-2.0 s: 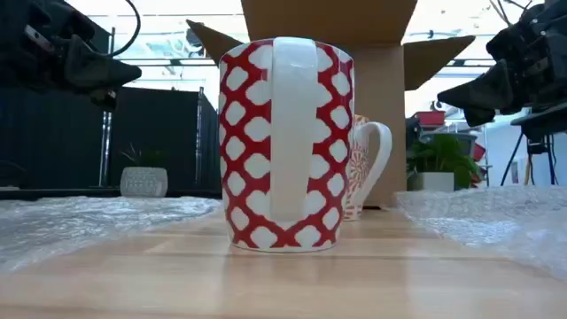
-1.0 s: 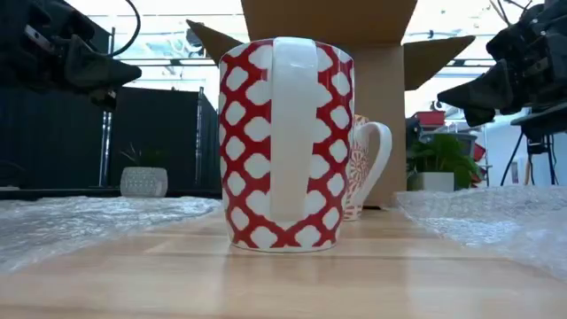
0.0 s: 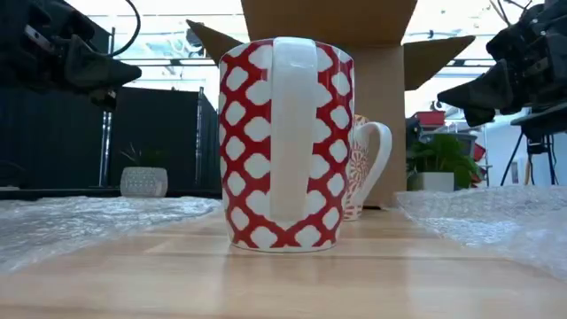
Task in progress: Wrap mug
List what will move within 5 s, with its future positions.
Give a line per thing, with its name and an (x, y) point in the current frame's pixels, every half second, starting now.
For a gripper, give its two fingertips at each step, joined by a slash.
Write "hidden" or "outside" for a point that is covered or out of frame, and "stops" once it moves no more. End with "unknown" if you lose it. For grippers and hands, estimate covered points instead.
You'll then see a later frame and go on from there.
red and white lattice mug: (286, 144) (286, 144) (286, 144) (286, 144) (286, 144) (286, 144) (286, 144) (280, 144) (255, 137) (239, 71) (66, 76)
left gripper: (140, 74)/(138, 70) (140, 74)/(138, 70) (138, 29)/(136, 25) (144, 0)/(140, 0) outside outside (285, 43)/(264, 41) (260, 90)/(239, 89) (246, 96)/(236, 96) (226, 28)/(216, 30) (71, 48)/(62, 48)

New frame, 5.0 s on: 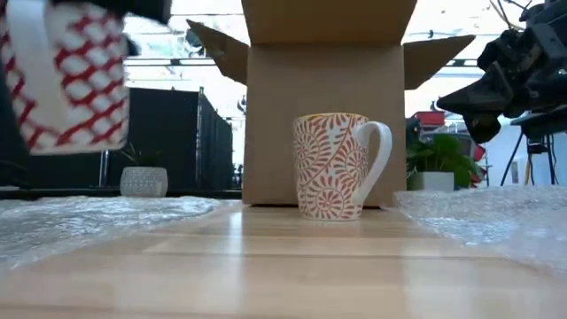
red and white lattice mug: (66, 76) (47, 117) (40, 145) (43, 153) stops
left gripper: (71, 48)/(62, 48) (51, 88)/(42, 88) (45, 116)/(36, 116) (48, 124)/(45, 124) (43, 126)/(75, 124) (43, 103)/(89, 105) (92, 56)/(98, 53) outside outside outside outside
right gripper: (437, 103)/(439, 105) (436, 111)/(437, 114) (435, 116)/(437, 120) (435, 118)/(437, 121) (435, 118)/(437, 121) (432, 116)/(434, 120) (432, 48)/(427, 62) (435, 33)/(429, 50) (436, 30)/(429, 49) (430, 45)/(423, 62) (427, 49)/(421, 66)

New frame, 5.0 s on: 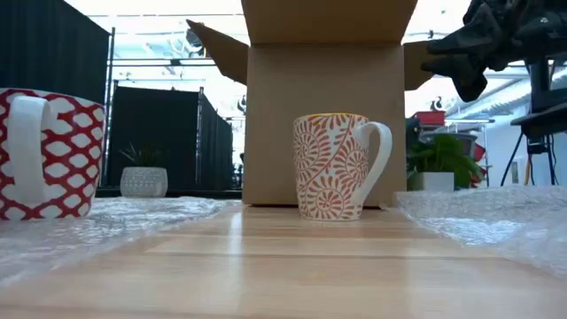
bubble wrap sheet: (76, 229) (79, 215) (84, 185) (90, 145) (97, 113) (101, 113) (102, 113) (103, 113) (104, 113) (102, 121) (99, 123)
left gripper: outside outside outside outside (89, 62)/(92, 58) (96, 60)/(99, 57) (96, 60)/(100, 56) (97, 59)/(100, 56) (97, 59)/(101, 56) (106, 62)/(110, 59) (74, 55)/(79, 52)
right gripper: (427, 49)/(421, 66) (427, 49)/(421, 66) (427, 56)/(421, 73) (428, 69)/(420, 84) (430, 69)/(424, 85) (420, 28)/(421, 52) (336, 28)/(336, 48) (283, 46)/(282, 61) (261, 49)/(264, 65) (164, 26)/(169, 39) (146, 47)/(150, 56)

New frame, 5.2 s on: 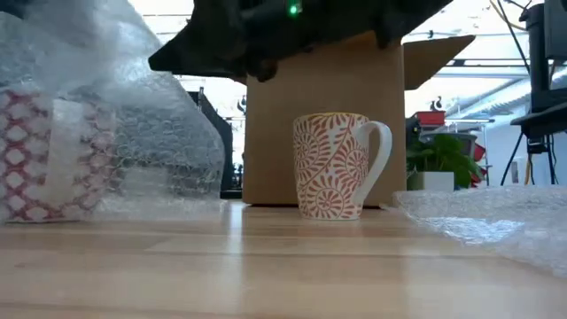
bubble wrap sheet: (97, 124) (103, 127) (102, 126) (97, 124) (88, 183) (82, 226) (83, 197) (96, 165) (111, 134) (124, 114) (129, 113)
left gripper: (58, 51)/(62, 48) (45, 55)/(74, 44) (28, 55)/(92, 31) outside outside outside outside outside outside (99, 68)/(105, 62) (99, 90)/(106, 85)
right gripper: (149, 60)/(152, 67) (146, 46)/(148, 53) (156, 67)/(158, 73) (164, 90)/(165, 95) (164, 101)/(166, 106) (159, 100)/(161, 106) (150, 60)/(165, 74) (161, 41)/(174, 58) (177, 31)/(184, 48) (187, 24)/(190, 39) (187, 23)/(190, 34)

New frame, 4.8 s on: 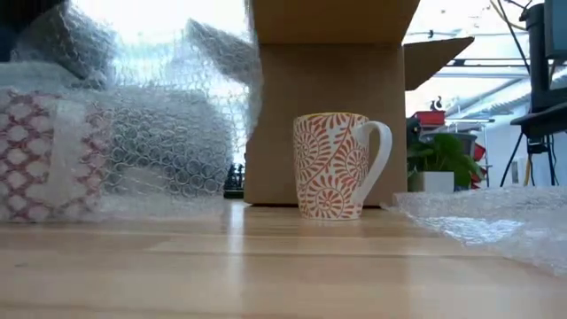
bubble wrap sheet: (129, 113) (129, 113) (123, 125) (115, 132) (108, 131) (103, 126) (101, 127) (94, 128) stops
left gripper: (99, 90)/(106, 85) (99, 90)/(106, 85) (98, 88)/(105, 84) (97, 87)/(105, 82) (92, 84)/(101, 77) (78, 78)/(90, 67) (49, 62)/(96, 37) (49, 90)/(94, 87) (53, 96)/(93, 92) (52, 96)/(87, 93) (52, 97)/(80, 94)
right gripper: (188, 22)/(190, 34) (187, 24)/(190, 35) (132, 18)/(150, 39) (106, 31)/(118, 46) (108, 40)/(111, 48) (118, 50)/(120, 58) (132, 81)/(135, 87) (128, 105)/(131, 112) (128, 110)/(133, 115) stops

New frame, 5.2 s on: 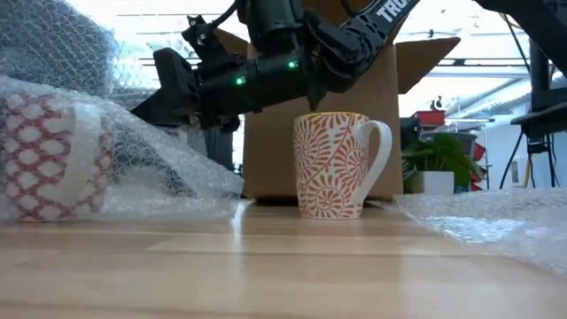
bubble wrap sheet: (94, 128) (97, 141) (101, 154) (102, 161) (101, 159) (101, 158) (104, 155) (104, 154) (101, 154) stops
left gripper: (51, 97)/(78, 94) (48, 100)/(69, 97) (45, 103)/(60, 101) (45, 105)/(58, 102) (50, 106)/(67, 101) (46, 113)/(63, 108) (43, 125)/(56, 123) (43, 133)/(55, 131) (43, 136)/(55, 135) (41, 138)/(54, 136) (38, 138)/(50, 136)
right gripper: (130, 111)/(135, 116) (124, 104)/(129, 110) (117, 96)/(122, 104) (104, 80)/(109, 88) (80, 50)/(85, 58) (96, 65)/(102, 74) (95, 90)/(101, 98) (106, 98)/(114, 108) (130, 89)/(139, 101) (134, 86)/(143, 99) (108, 94)/(117, 102)

